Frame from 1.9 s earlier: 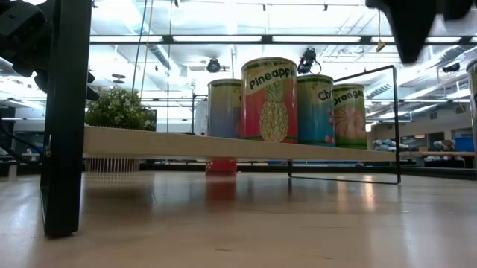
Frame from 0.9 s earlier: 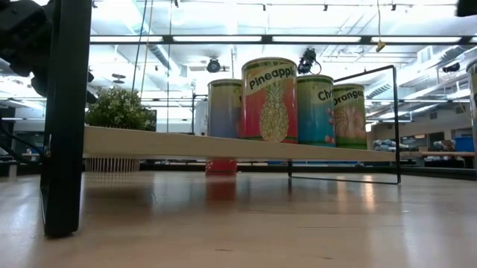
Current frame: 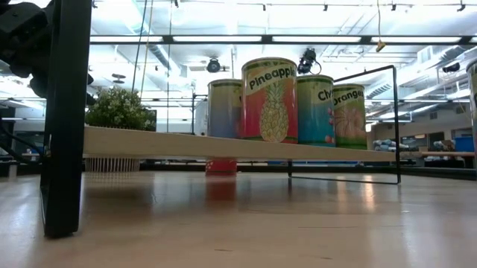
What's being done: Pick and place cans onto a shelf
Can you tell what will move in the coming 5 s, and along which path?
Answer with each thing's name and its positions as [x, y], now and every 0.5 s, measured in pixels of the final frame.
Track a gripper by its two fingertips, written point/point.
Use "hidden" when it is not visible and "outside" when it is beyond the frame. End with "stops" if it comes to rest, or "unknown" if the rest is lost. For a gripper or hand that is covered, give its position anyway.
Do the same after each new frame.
red pineapple can: hidden hidden hidden [438, 81] [366, 51] [252, 8] [186, 8] [162, 56] [178, 85] [189, 92] [190, 91]
robot's right gripper: outside outside outside outside/[467, 109] [367, 27]/[357, 60] outside/[271, 6] outside/[194, 3] [158, 44]/[167, 61] [180, 80]/[181, 92] [199, 84]/[196, 99] [187, 66]/[188, 84]

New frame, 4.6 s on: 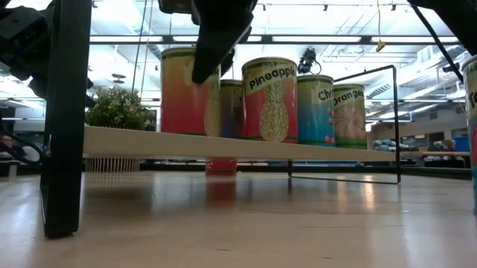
robot's right gripper: [198, 82]/[196, 100] [181, 53]/[183, 74] [160, 52]/[162, 65] [169, 81]/[173, 81] [174, 65]/[181, 69] [178, 10]/[183, 35] outside/[318, 21] [429, 7]/[392, 43] outside/[458, 66] outside outside

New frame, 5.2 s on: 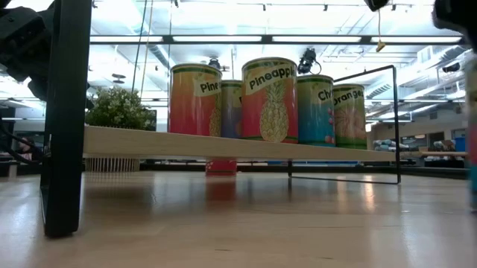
blue tomato can: [474, 130] [392, 97] [310, 63] [251, 64] [229, 70] [230, 77] [233, 77] [235, 77] [233, 79] [229, 86] [229, 87]
robot's right gripper: outside [394, 33]/[394, 66] outside/[318, 52] outside/[260, 42] [217, 5]/[244, 51] [210, 9]/[237, 52] outside outside [238, 14]/[225, 15] [220, 30]/[217, 25] outside/[203, 8]

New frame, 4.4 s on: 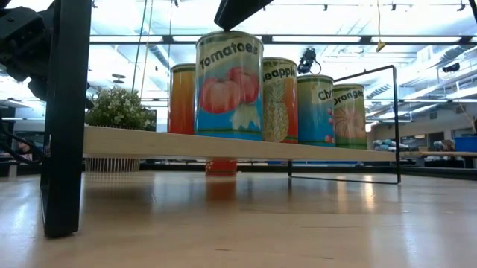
robot's left gripper: [96, 106]/[93, 88] [96, 106]/[93, 88] [103, 96]/[106, 82] [109, 64]/[121, 55] [113, 54]/[124, 45] [138, 12]/outside [147, 30]/[127, 7] [145, 46]/[130, 29] [145, 47]/[124, 30] [145, 52]/[124, 33] [145, 53]/[124, 33]
robot's right gripper: [225, 30]/[219, 26] outside [175, 45]/[194, 54] [195, 89]/[209, 97] [196, 99]/[207, 101] [195, 97]/[206, 101] [201, 107]/[212, 110] [201, 112]/[213, 113] [199, 121]/[212, 120] [204, 130]/[217, 127] [209, 135]/[222, 133]

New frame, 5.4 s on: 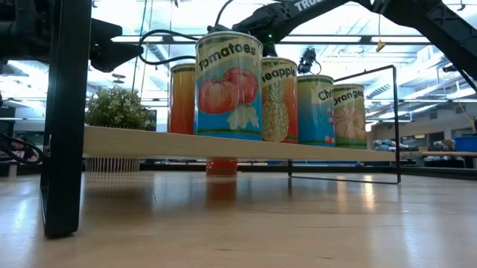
orange-red corn can: [222, 154] hidden [157, 46] [143, 26] [134, 51] [132, 83] [143, 87] stops
robot's left gripper: [145, 52]/[124, 33] [145, 53]/[127, 36] [144, 34]/[126, 4] [144, 39]/outside [145, 39]/outside [145, 39]/outside stops
robot's right gripper: [210, 138]/[221, 136] [180, 80]/[192, 86] [148, 18]/[164, 36] outside/[152, 7] [122, 6]/[143, 34] [120, 49]/[138, 68] [128, 59]/[146, 79] [124, 40]/[146, 64] [169, 31]/[185, 49] [204, 42]/[214, 48] [244, 17]/[252, 20]

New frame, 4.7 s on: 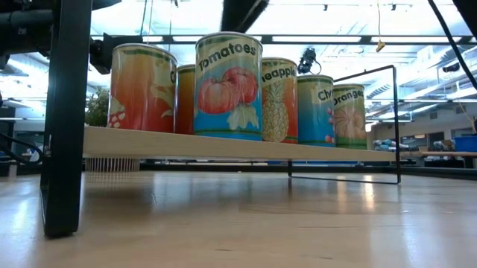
robot's left gripper: [144, 42]/[124, 2] [144, 42]/[124, 2] [144, 55]/[121, 19] [141, 52]/[109, 19] [143, 42]/[112, 7] [144, 25]/outside [148, 40]/[139, 20] [147, 53]/[139, 37] [142, 69]/[140, 60] stops
robot's right gripper: [222, 42]/[230, 44] [252, 13]/[260, 13] [298, 20]/[306, 24] outside/[312, 16] outside/[331, 23] [357, 12]/[346, 36] [375, 27]/[357, 46] [378, 35]/[357, 54] [364, 45]/[356, 61] stops

